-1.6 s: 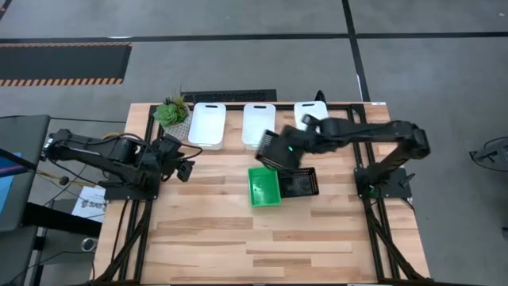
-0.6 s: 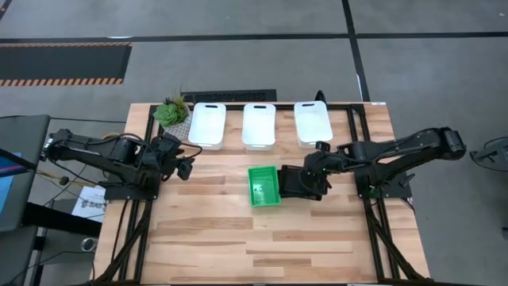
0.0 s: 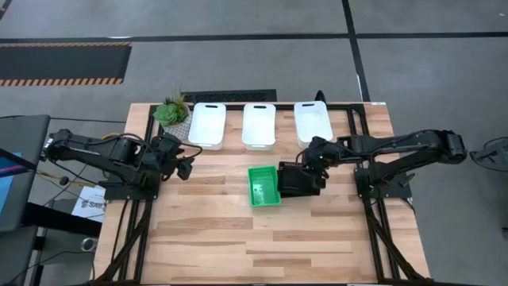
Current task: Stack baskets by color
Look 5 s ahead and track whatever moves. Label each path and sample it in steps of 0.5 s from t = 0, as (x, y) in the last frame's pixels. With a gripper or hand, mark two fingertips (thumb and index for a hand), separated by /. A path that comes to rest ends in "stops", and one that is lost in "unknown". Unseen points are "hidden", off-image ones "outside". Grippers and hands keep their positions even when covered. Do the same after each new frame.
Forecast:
white plastic basket: (313, 124) (313, 124) (313, 124) (313, 124) (313, 124) (313, 124) (315, 124) (314, 113) (302, 102) (284, 109) (266, 117)
robot's left gripper: (184, 151)/(194, 159) (184, 151)/(194, 159) (185, 152)/(194, 160) (187, 152)/(196, 160) (194, 152)/(202, 161) (197, 154)/(205, 163) (196, 152)/(205, 161) (196, 152)/(205, 162) (196, 152)/(205, 161) (195, 148)/(205, 157) (195, 146)/(204, 154)
robot's right gripper: (303, 167)/(303, 166) (303, 169)/(303, 168) (302, 173)/(302, 170) (302, 166)/(304, 157) (305, 136)/(312, 130) (297, 126)/(304, 122) (295, 126)/(301, 123) (301, 127)/(301, 126) (293, 110)/(293, 110) (283, 119)/(283, 119) (279, 126)/(279, 126)

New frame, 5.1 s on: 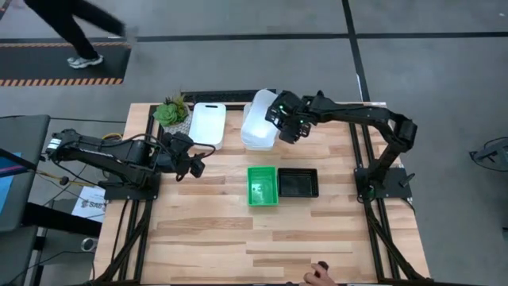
white plastic basket: (263, 118) (262, 123) (261, 127) (260, 132) stops
white plastic basket: (259, 126) (259, 130) (258, 134) (258, 138) stops
human hand: (305, 276)/(312, 265) (303, 279)/(309, 268) (301, 281)/(306, 270) (299, 284)/(302, 273) (300, 283)/(303, 273) (297, 281)/(300, 272) (298, 279)/(301, 270) (296, 281)/(300, 272) (295, 281)/(298, 273) (297, 279)/(301, 269) (297, 279)/(302, 269)
robot's right gripper: (278, 126)/(278, 126) (280, 137)/(280, 137) (276, 142)/(275, 142) (276, 144)/(275, 143) (276, 145)/(274, 143) (273, 142)/(270, 141) stops

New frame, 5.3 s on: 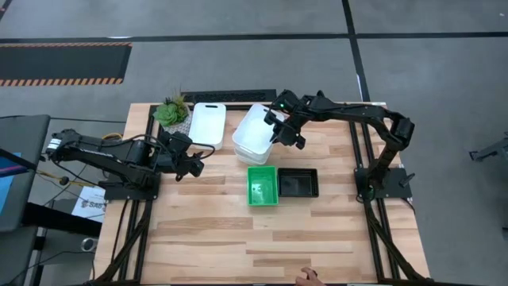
white plastic basket: (207, 126) (207, 126) (207, 126) (207, 126) (207, 126) (206, 132) (203, 146) (200, 161) (199, 166) stops
robot's left gripper: (192, 143)/(202, 152) (192, 143)/(202, 152) (192, 143)/(202, 152) (192, 143)/(202, 152) (203, 143)/(213, 152) (207, 136)/(214, 146) (207, 162)/(212, 172) (196, 186)/(196, 198) (192, 188)/(191, 201) (166, 151)/(178, 157) (169, 151)/(178, 154)
robot's right gripper: (272, 143)/(269, 141) (272, 142)/(265, 136) (270, 147)/(268, 145) (270, 143)/(266, 139) (266, 137)/(262, 127) (275, 143)/(272, 134) (275, 145)/(272, 136) (251, 153)/(246, 143) (229, 173)/(224, 164) stops

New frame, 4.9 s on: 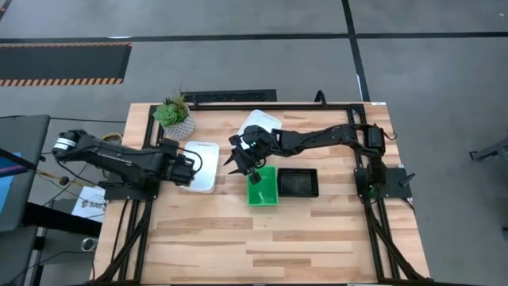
white plastic basket: (198, 167) (208, 168) (223, 175) (224, 175) (224, 173) (217, 166) (225, 127) (243, 124) (260, 123) (260, 130) (260, 133)
human hand: outside outside outside outside outside outside outside outside (315, 284)/(321, 281) (310, 284)/(314, 280) (307, 283)/(311, 278)
robot's left gripper: (169, 151)/(179, 154) (185, 154)/(190, 157) (208, 157)/(211, 159) (207, 156)/(209, 159) (207, 156)/(209, 159) (207, 150)/(210, 152) (191, 131)/(194, 133) (190, 132)/(193, 134) (189, 129)/(192, 132) stops
robot's right gripper: (228, 174)/(224, 165) (230, 175)/(226, 167) (236, 183)/(231, 175) (241, 190)/(235, 181) (240, 183)/(238, 181) (233, 182)/(232, 182) (237, 144)/(237, 144) (266, 124)/(266, 124) (272, 138)/(272, 138) (276, 143)/(276, 143) (275, 144)/(275, 144)

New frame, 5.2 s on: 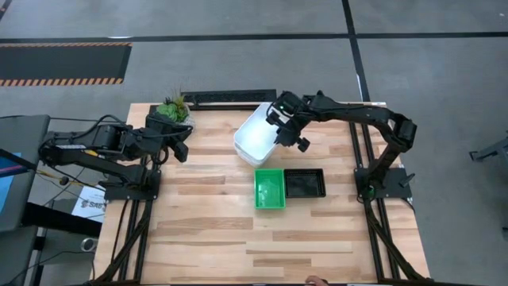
human hand: (306, 282)/(310, 277) (304, 283)/(307, 275) (310, 282)/(316, 271) (327, 284)/(321, 278) outside outside outside outside outside outside outside
robot's left gripper: (188, 129)/(190, 131) (188, 128)/(190, 131) (187, 127)/(190, 130) (187, 123)/(190, 126) (192, 123)/(194, 126) (205, 134)/(206, 138) (207, 142)/(207, 146) (200, 135)/(200, 138) (203, 142)/(202, 145) (196, 145)/(195, 148) (198, 155)/(197, 158)
robot's right gripper: (275, 144)/(275, 144) (277, 149)/(276, 148) (279, 149)/(275, 145) (281, 137)/(276, 126) (311, 131)/(306, 119) (322, 153)/(313, 143) (288, 173)/(282, 162) (315, 155)/(311, 144) (321, 152)/(320, 141) (335, 137)/(336, 127) (319, 147)/(321, 137)

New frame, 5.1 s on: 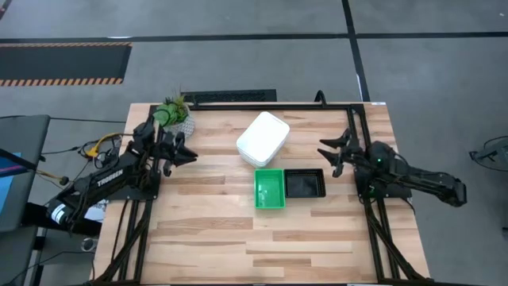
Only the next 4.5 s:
robot's left gripper: (198, 157)/(197, 159) (193, 160)/(192, 163) (193, 178)/(191, 181) (195, 184)/(194, 188) (197, 178)/(196, 181) stops

